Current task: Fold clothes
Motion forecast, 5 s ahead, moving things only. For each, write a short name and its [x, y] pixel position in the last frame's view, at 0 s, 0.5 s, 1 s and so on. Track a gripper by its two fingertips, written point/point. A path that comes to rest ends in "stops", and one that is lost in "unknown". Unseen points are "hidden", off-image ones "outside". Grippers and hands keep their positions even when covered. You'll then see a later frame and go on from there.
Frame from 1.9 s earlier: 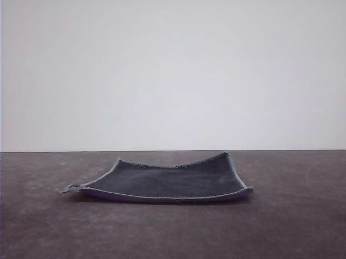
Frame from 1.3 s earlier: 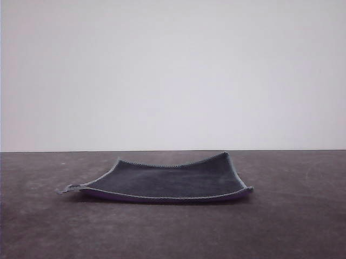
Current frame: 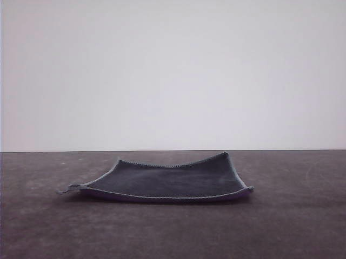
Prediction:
purple and grey cloth: [169, 181] [169, 181] [169, 181] [169, 181] [169, 181] [169, 181] [169, 181] [169, 181] [169, 181] [164, 175] [163, 175]
robot's left gripper: outside [14, 65]/[15, 64] [56, 115]/[58, 114] [53, 120]/[70, 110] [70, 127]/[86, 117] [102, 152]/[114, 144] [117, 167]/[128, 161] [125, 166]/[132, 163] [126, 170]/[126, 169] [120, 160]/[120, 160] [107, 160]/[108, 160]
robot's right gripper: outside [320, 36]/[320, 36] [279, 116]/[281, 117] [264, 114]/[284, 126] [256, 103]/[273, 115] [231, 132]/[246, 143] [216, 158]/[231, 169] [213, 160]/[218, 164] [217, 162]/[217, 162] [212, 155]/[212, 156] [215, 159]/[215, 160]

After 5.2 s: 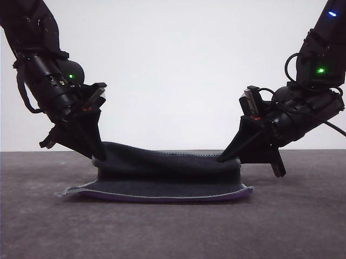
purple and grey cloth: [163, 175] [161, 176] [158, 183] [160, 185] [161, 186] [161, 186] [161, 186] [161, 185] [160, 185] [147, 184] [128, 180]
robot's left gripper: [104, 161]/[104, 161] [98, 162]/[99, 161] [90, 167]/[103, 153] [85, 160]/[101, 142] [68, 81]/[82, 68] [23, 37]/[39, 24] [7, 60]/[25, 47] stops
robot's right gripper: [218, 162]/[218, 162] [226, 164]/[227, 167] [224, 157]/[231, 174] [228, 144]/[236, 165] [260, 57]/[270, 73] [299, 49]/[314, 63] [286, 153]/[309, 167] [237, 171]/[254, 191] [219, 174]/[224, 180] [192, 158]/[193, 158] [124, 147]/[124, 147]

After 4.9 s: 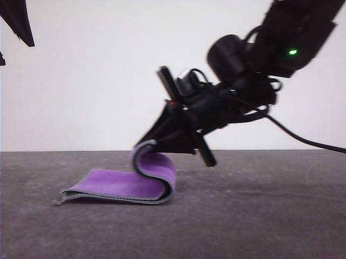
purple and grey cloth: [129, 180] [123, 180] [117, 180] stops
robot's left gripper: [9, 61]/[27, 49] [9, 61]/[27, 49] [9, 61]/[27, 48] [12, 61]/[30, 48] [12, 61]/[30, 48] [21, 55]/[21, 54] [21, 55]/[22, 54] [20, 30]/[21, 29] outside outside outside
robot's right gripper: [136, 149]/[136, 150] [98, 147]/[102, 152] [91, 137]/[101, 151] [150, 123]/[162, 134] [288, 60]/[301, 64] [332, 56]/[332, 56] stops

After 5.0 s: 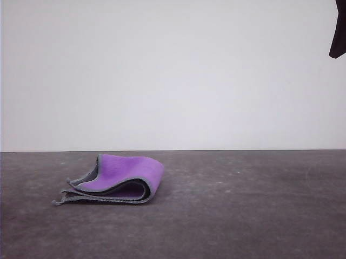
robot's right gripper: [332, 56]/[332, 56] [332, 56]/[332, 56] [330, 38]/[330, 38] outside outside outside stops

